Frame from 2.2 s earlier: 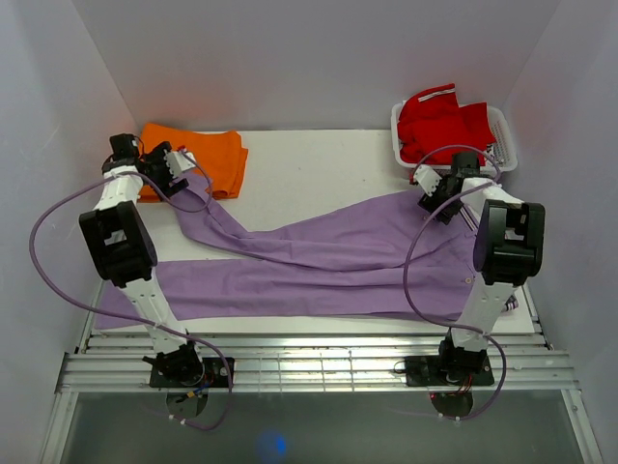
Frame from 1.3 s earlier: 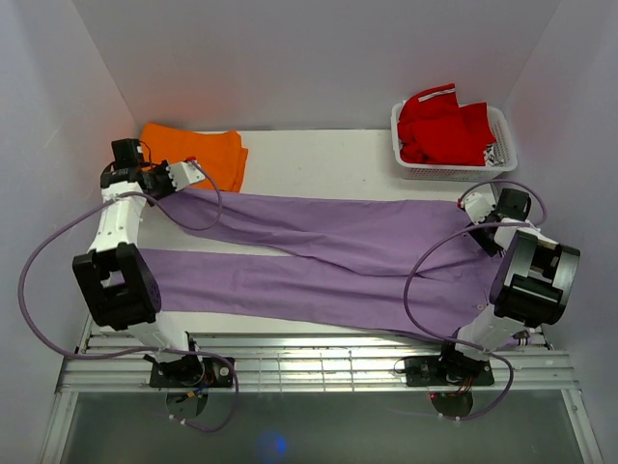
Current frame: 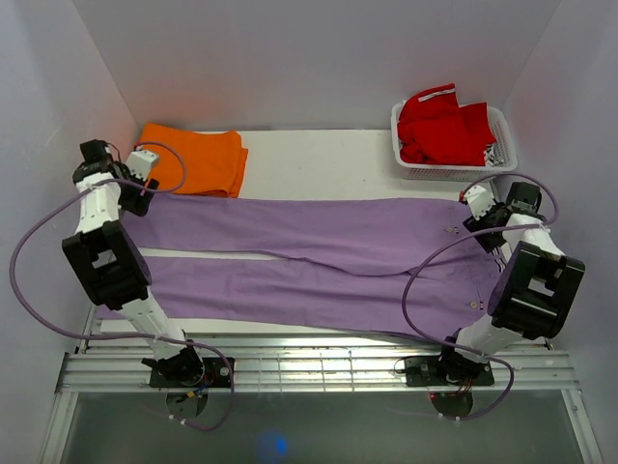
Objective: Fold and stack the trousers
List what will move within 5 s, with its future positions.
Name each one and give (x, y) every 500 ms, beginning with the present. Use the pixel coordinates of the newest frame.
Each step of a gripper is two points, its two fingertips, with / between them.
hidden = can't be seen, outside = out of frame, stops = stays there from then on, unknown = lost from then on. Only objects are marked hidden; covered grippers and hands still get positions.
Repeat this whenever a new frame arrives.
purple trousers: (317, 264) (317, 264) (317, 266) (317, 266) (317, 266) (317, 266) (317, 263) (321, 253) stops
robot's left gripper: (125, 200)/(148, 212) (144, 239)/(161, 243) (138, 240)/(159, 244) (140, 224)/(159, 231) (152, 227)/(168, 233) (144, 279)/(158, 291) (158, 295)/(169, 299) (148, 261)/(163, 269) (120, 282)/(136, 295) (105, 303)/(117, 319) (120, 321)/(121, 321)
robot's right gripper: (482, 244)/(496, 233) (467, 254)/(478, 243) (478, 246)/(499, 225) (473, 251)/(490, 231) (466, 245)/(481, 229) (494, 304)/(499, 285) (483, 301)/(488, 286) (499, 269)/(505, 249) (494, 323)/(495, 295) (498, 306)/(498, 304) (501, 304)/(501, 304)

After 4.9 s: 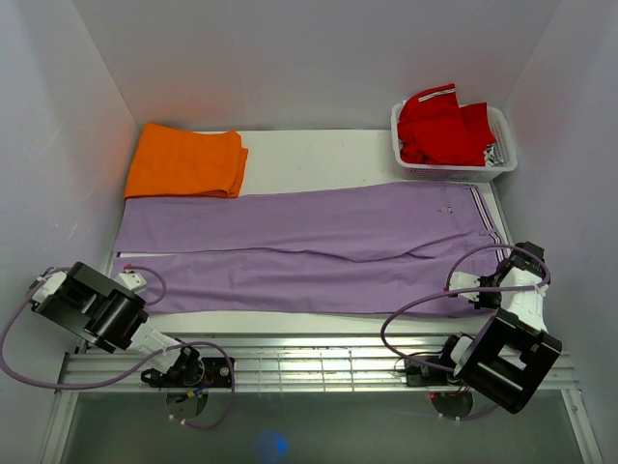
purple trousers: (318, 252) (319, 257) (330, 266) (330, 267) (330, 266) (330, 262) (333, 247) (339, 232) (334, 227) stops
robot's left gripper: (119, 317)/(124, 323) (92, 319)/(92, 319) (115, 323)/(124, 329) (134, 320)/(154, 337) (128, 321)/(148, 338) (133, 328)/(133, 328) (117, 296)/(117, 296) (111, 224)/(111, 224) (145, 212)/(145, 212) (126, 213)/(150, 218) (177, 219)/(191, 224)
robot's right gripper: (500, 305)/(500, 305) (522, 295)/(523, 295) (533, 299)/(533, 299) (526, 305)/(526, 305) (529, 303)/(529, 303) (531, 297)/(531, 296) (541, 258)/(542, 258) (519, 205)/(519, 204) (483, 193)/(483, 192) (473, 194)/(494, 170) (463, 230)/(471, 222)

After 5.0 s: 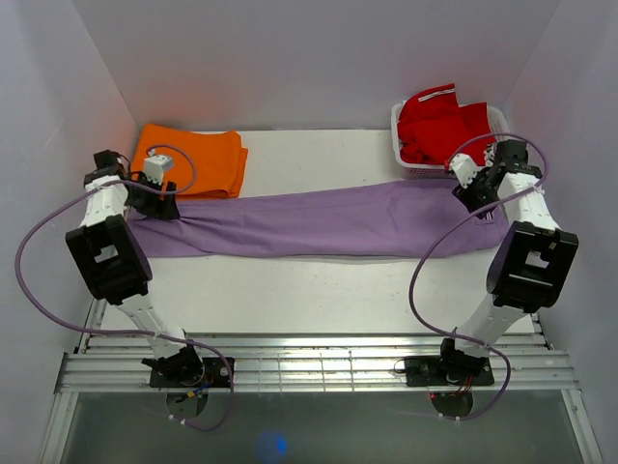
purple trousers: (333, 222) (330, 246) (327, 260) (326, 261) (326, 261) (326, 261) (326, 261) (326, 261) (326, 254) stops
robot's left gripper: (161, 209)/(179, 216) (184, 242)/(192, 244) (163, 253)/(183, 262) (198, 181)/(213, 203) (274, 217)/(283, 232) (319, 189)/(331, 199) (313, 204)/(325, 210) (288, 208)/(301, 212) (284, 215)/(296, 219) (277, 214)/(282, 219) (293, 209)/(298, 221)
robot's right gripper: (471, 214)/(480, 204) (463, 256)/(469, 250) (468, 281)/(475, 270) (471, 224)/(481, 199) (472, 225)/(476, 206) (442, 226)/(443, 208) (437, 235)/(437, 220) (438, 233)/(438, 233) (445, 205)/(445, 205) (435, 213)/(435, 213) (436, 212)/(436, 212)

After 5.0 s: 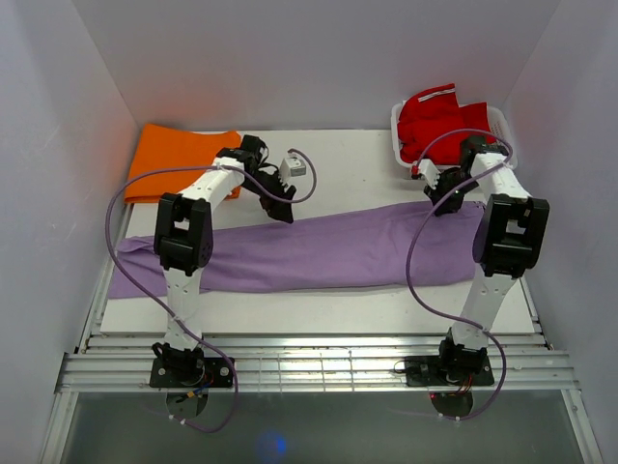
robot's left gripper: (289, 210)/(294, 222) (315, 218)/(318, 230) (314, 224)/(315, 236) (309, 238)/(310, 250) (308, 232)/(309, 244) (317, 214)/(319, 231) (324, 236)/(324, 244) (296, 243)/(297, 247) (292, 241)/(292, 241) (292, 243)/(293, 246) (285, 233)/(285, 233)
robot's right gripper: (435, 214)/(435, 214) (437, 207)/(437, 207) (443, 199)/(443, 199) (446, 203)/(446, 203) (445, 212)/(445, 212) (449, 220)/(450, 219) (452, 221)/(452, 221) (455, 234)/(455, 234) (458, 215)/(458, 215) (458, 218)/(458, 218) (458, 207)/(458, 206)

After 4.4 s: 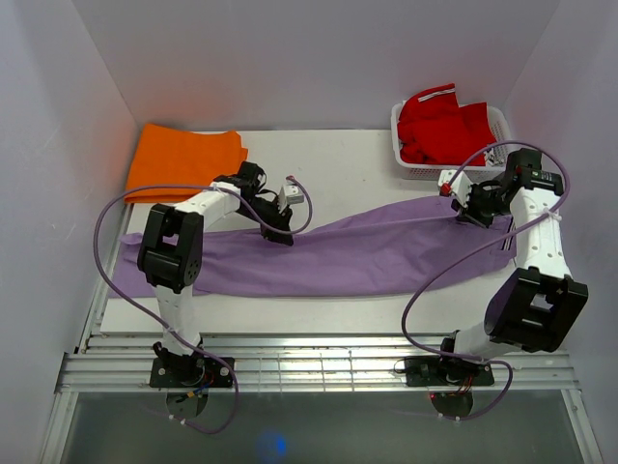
purple trousers: (328, 256) (324, 252) (320, 248) (317, 244) (317, 243) (315, 247) (311, 255) stops
robot's left gripper: (293, 239)/(293, 243) (290, 243)/(290, 243) (284, 226)/(284, 226) (280, 227)/(280, 227) (277, 226)/(277, 226) (272, 230)/(272, 230) (279, 187)/(282, 209) (391, 216)/(391, 231) (391, 196)/(396, 205) (383, 223)/(394, 223) (377, 219)/(394, 216)
robot's right gripper: (458, 218)/(458, 218) (459, 218)/(459, 218) (445, 200)/(445, 200) (435, 208)/(438, 201) (490, 179)/(502, 167) (468, 251)/(469, 251) (471, 241)/(487, 232) (457, 228)/(467, 227) (450, 238)/(459, 232) (454, 230)/(468, 219) (447, 236)/(459, 225)

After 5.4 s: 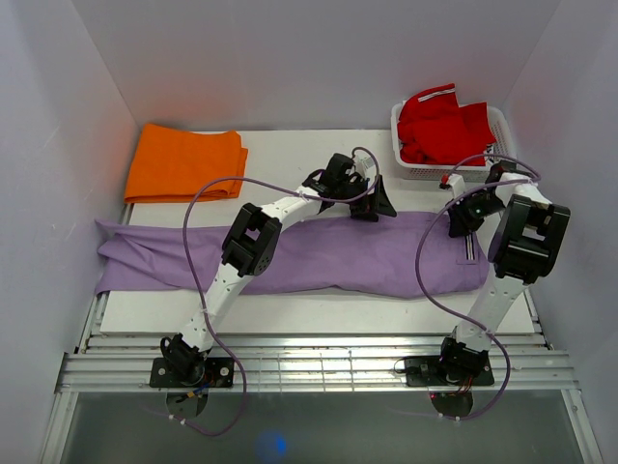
purple trousers: (309, 255) (309, 255) (311, 251) (309, 250) (304, 252) (317, 263) (355, 270) stops
robot's left gripper: (377, 219)/(394, 215) (376, 219)/(394, 215) (373, 219)/(391, 214) (366, 219)/(383, 212) (344, 208)/(362, 204) (267, 191)/(279, 195) (174, 208)/(194, 208) (138, 167)/(154, 179) (171, 184)/(173, 206) (176, 205)/(176, 207) (157, 202)/(157, 202)
robot's right gripper: (450, 235)/(453, 232) (453, 232)/(453, 232) (459, 194)/(459, 193) (440, 204)/(440, 204) (434, 205)/(434, 205) (455, 243)/(455, 243) (517, 265)/(517, 265) stops

